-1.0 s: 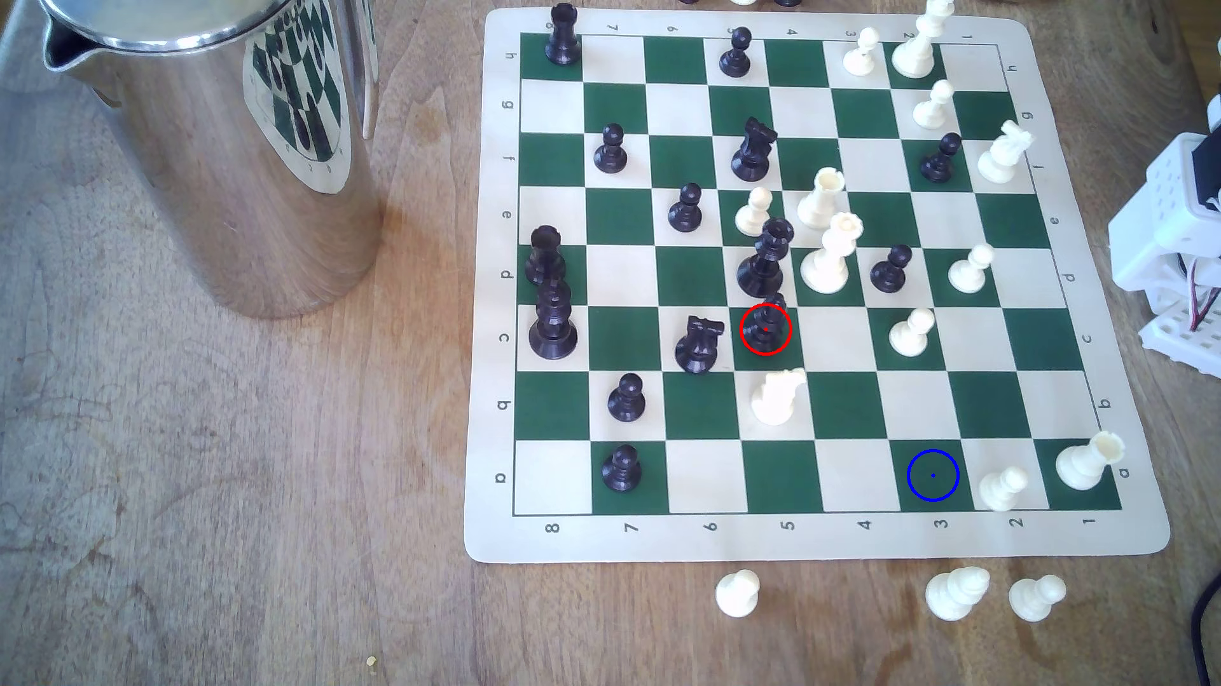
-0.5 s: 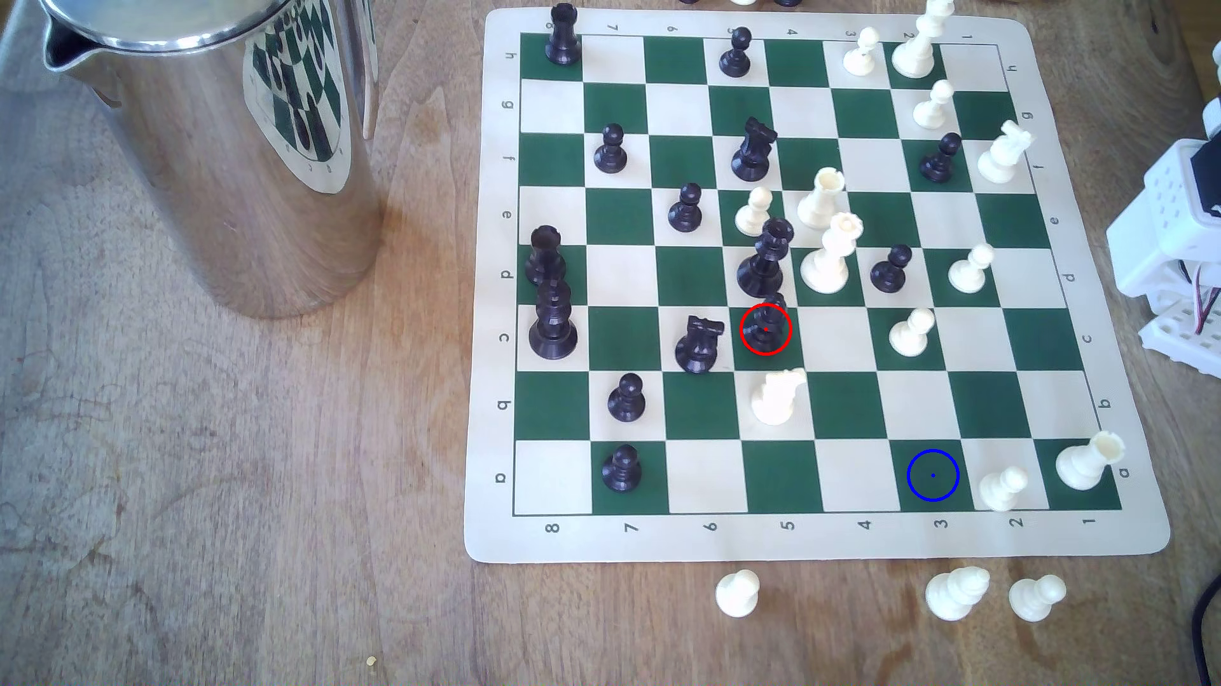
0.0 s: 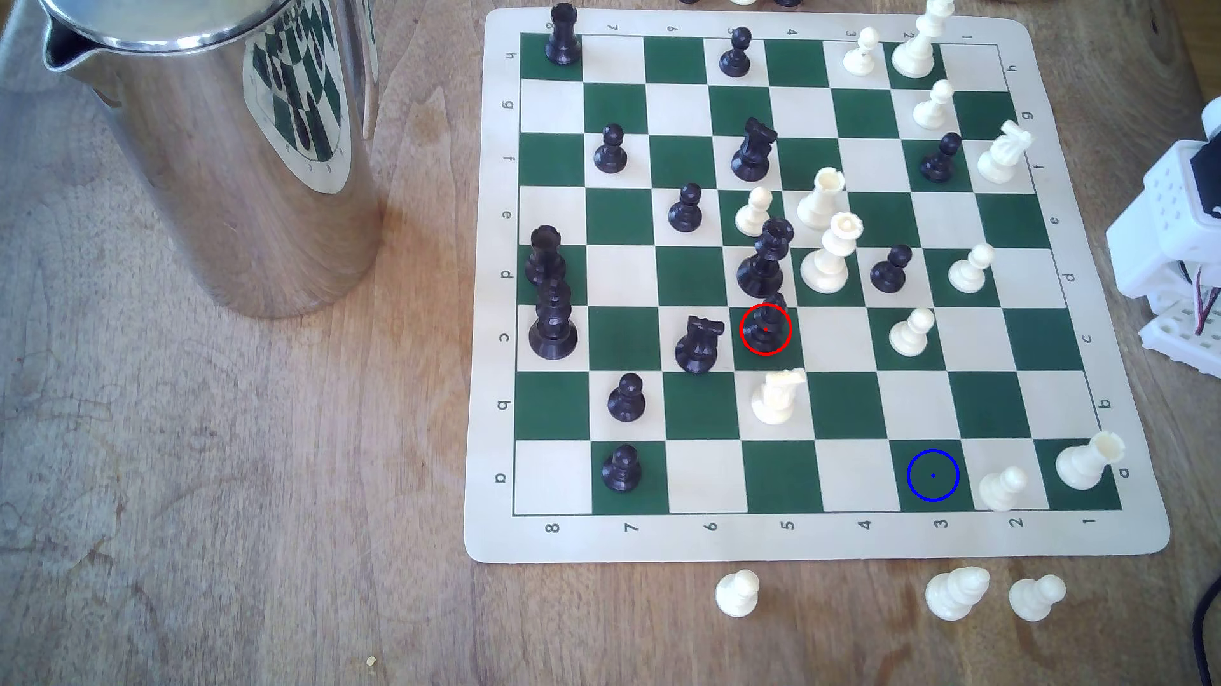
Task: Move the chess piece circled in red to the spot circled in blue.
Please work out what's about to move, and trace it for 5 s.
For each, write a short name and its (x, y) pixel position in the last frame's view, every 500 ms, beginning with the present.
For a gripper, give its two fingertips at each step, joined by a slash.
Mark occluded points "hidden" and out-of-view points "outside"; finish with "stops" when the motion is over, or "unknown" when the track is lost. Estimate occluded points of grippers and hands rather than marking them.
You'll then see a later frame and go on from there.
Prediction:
gripper: outside outside (1010, 129)/(1004, 106) (961, 235)/(947, 201) (873, 275)/(863, 239) (820, 291)/(811, 250) (796, 308)/(788, 267) (787, 309)/(780, 268) (775, 316)/(769, 282) (773, 321)/(768, 293) (773, 320)/(771, 306)

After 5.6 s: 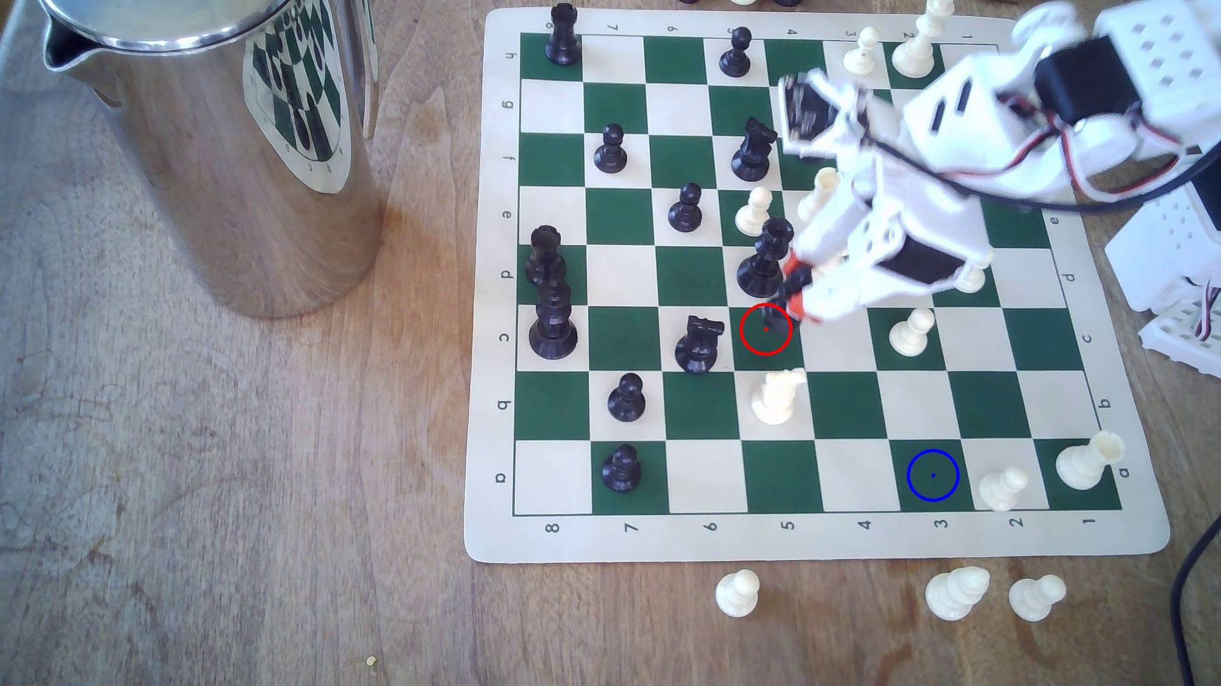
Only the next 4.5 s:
black chess bishop: (782, 297) (855, 267) (928, 330) (946, 420) (931, 441) (929, 446) (928, 451) (929, 456) (931, 461) (933, 466)
gripper: (798, 301)/(795, 286) (882, 259)/(877, 243) (968, 341)/(958, 324) (970, 436)/(959, 420) (947, 443)/(938, 427) (945, 448)/(936, 432) (942, 458)/(933, 443) (946, 462)/(936, 447) (947, 464)/(938, 449) (944, 472)/(933, 454)

